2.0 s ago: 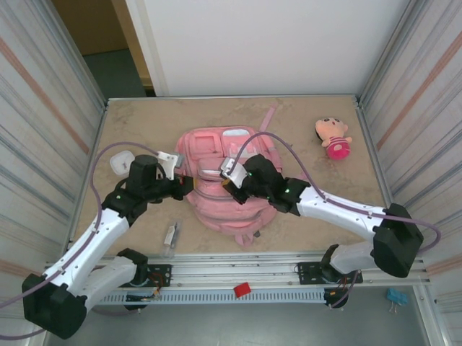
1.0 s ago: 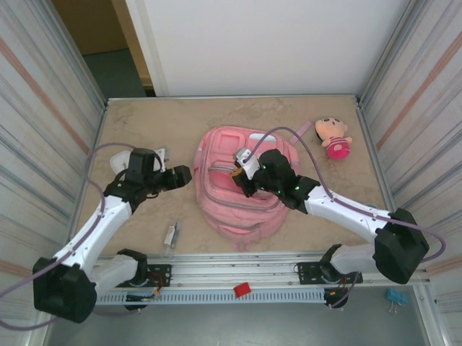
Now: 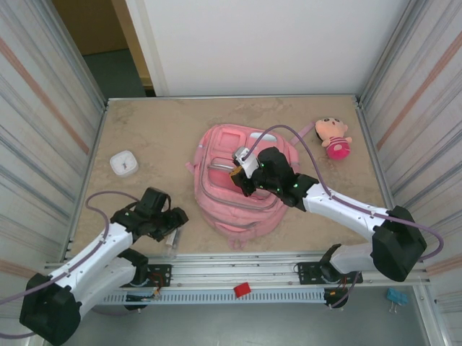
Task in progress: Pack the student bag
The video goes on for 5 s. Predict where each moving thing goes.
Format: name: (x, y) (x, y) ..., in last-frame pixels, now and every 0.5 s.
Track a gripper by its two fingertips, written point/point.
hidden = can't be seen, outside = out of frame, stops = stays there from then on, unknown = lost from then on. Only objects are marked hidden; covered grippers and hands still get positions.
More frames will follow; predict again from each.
clear plastic pen case: (173, 239) (184, 221) (184, 222) (184, 221) (187, 216) (205, 195) (220, 180) (221, 177) (222, 177) (220, 178) (225, 183)
robot's left gripper: (170, 229)/(184, 219) (180, 212)/(195, 202) (166, 223)/(188, 217) (172, 222)/(191, 220) (179, 216)/(190, 213) (203, 196)/(212, 191) (214, 180)/(222, 175) (217, 180)/(227, 173) (220, 179)/(226, 173) (217, 181)/(224, 175) (222, 184)/(230, 178)

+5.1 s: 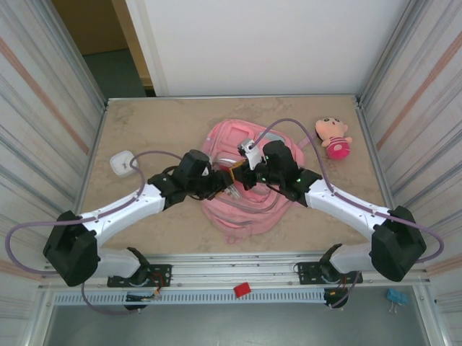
pink backpack: (248, 177) (248, 177) (248, 177) (248, 177) (247, 178) (243, 177) (232, 175) (223, 174) stops
clear plastic pen case: (227, 184) (232, 186) (238, 183) (243, 180) hidden hidden hidden hidden hidden hidden hidden
robot's left gripper: (225, 186)/(233, 181) (228, 186)/(236, 181) (227, 186)/(236, 179) (211, 181)/(219, 175) (193, 175)/(204, 168) (205, 174)/(212, 170) (205, 185)/(211, 181) (196, 194)/(206, 189) (204, 186)/(212, 181) (198, 184)/(211, 181) (187, 185)/(203, 190)
robot's right gripper: (231, 167)/(231, 166) (230, 164)/(231, 164) (231, 162)/(231, 162) (229, 165)/(230, 164) (231, 164)/(243, 157) (263, 171)/(276, 175) (251, 173)/(262, 176) (242, 151)/(257, 153) (254, 167)/(269, 171) (251, 178)/(266, 183) (245, 185)/(260, 189)

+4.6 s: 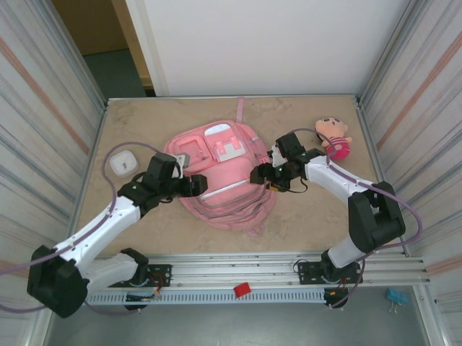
robot's left gripper: (190, 182)/(205, 181) (190, 186)/(206, 192) (202, 190)/(216, 195) (196, 194)/(210, 201) (205, 198)/(208, 200) (221, 204)/(222, 205) (226, 194)/(236, 205) (211, 193)/(219, 210) (219, 189)/(223, 203) (222, 191)/(223, 193) (221, 185)/(222, 186)
robot's right gripper: (252, 181)/(267, 186) (244, 186)/(258, 189) (246, 165)/(257, 171) (246, 163)/(256, 168) (248, 163)/(254, 166) (248, 160)/(250, 161) (248, 158)/(250, 160) (249, 158)/(250, 159) (248, 159)/(250, 160) (250, 156)/(261, 157) (239, 187)/(249, 181)

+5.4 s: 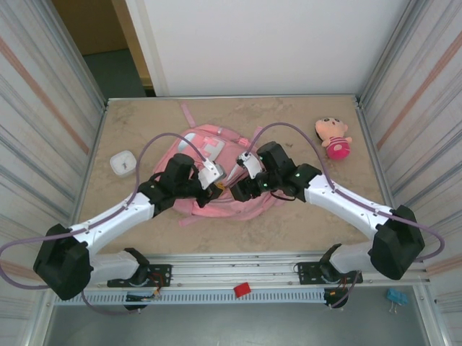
pink backpack: (217, 174) (218, 174) (218, 174) (219, 174) (219, 175) (222, 178) (225, 180) (225, 180) (225, 180) (220, 175) (221, 174)
robot's left gripper: (223, 185)/(224, 186) (225, 184)/(226, 185) (221, 181)/(222, 182) (193, 178)/(210, 183) (179, 199)/(196, 190) (177, 170)/(193, 159) (178, 164)/(192, 152) (186, 189)/(196, 177) (195, 188)/(201, 181) (186, 178)/(187, 177) (180, 173)/(181, 172)
robot's right gripper: (231, 190)/(241, 182) (233, 185)/(236, 182) (250, 176)/(250, 176) (246, 180)/(246, 180) (240, 183)/(241, 183) (215, 189)/(215, 188) (208, 187)/(209, 186) (208, 185)/(209, 185) (210, 186)/(210, 186) (235, 186)/(235, 186) (253, 175)/(253, 175)

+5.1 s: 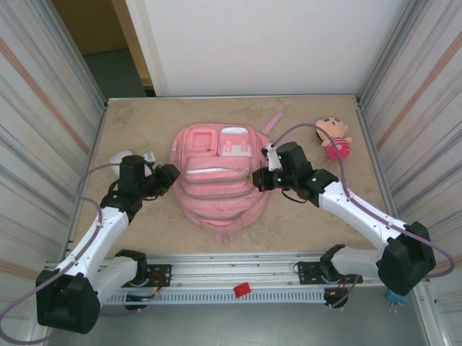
pink backpack: (222, 174) (223, 175) (220, 173) (217, 171) (218, 173) (214, 175) (215, 178) (222, 181) (228, 185) stops
robot's left gripper: (175, 173)/(178, 169) (162, 165)/(175, 158) (200, 177)/(215, 188) (221, 173)/(230, 189) (229, 178)/(229, 179) (226, 185)/(227, 186) (219, 185)/(220, 186) (231, 188)/(231, 189) (249, 185)/(250, 190) (215, 153)/(236, 170) (181, 192)/(201, 185)
robot's right gripper: (253, 175)/(254, 175) (252, 175)/(253, 175) (245, 176)/(246, 176) (241, 176)/(241, 176) (247, 175)/(248, 175) (244, 171)/(244, 171) (236, 169)/(236, 169) (248, 171)/(248, 171) (268, 171)/(271, 172) (283, 165)/(301, 172) (263, 177)/(283, 185)

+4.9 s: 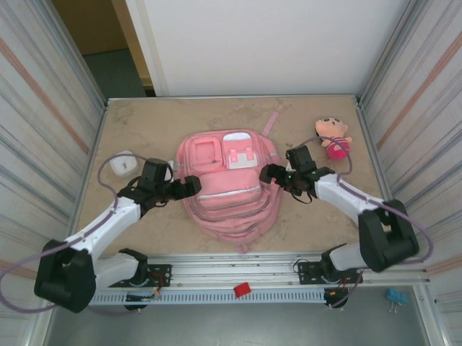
pink backpack: (230, 185) (230, 176) (230, 161) (230, 155) (231, 163) stops
robot's left gripper: (177, 189)/(198, 183) (199, 180)/(203, 178) (197, 150)/(201, 149) (198, 159)/(202, 157) (180, 153)/(201, 147) (130, 154)/(159, 150) (143, 171)/(169, 174) (130, 159)/(156, 157) (133, 161)/(158, 160) stops
robot's right gripper: (265, 175)/(286, 184) (264, 175)/(267, 177) (267, 152)/(270, 153) (265, 158)/(268, 159) (267, 152)/(289, 161) (304, 145)/(330, 152) (297, 163)/(322, 163) (302, 157)/(327, 157) (307, 162)/(330, 165) (306, 160)/(330, 161) (310, 163)/(334, 165)

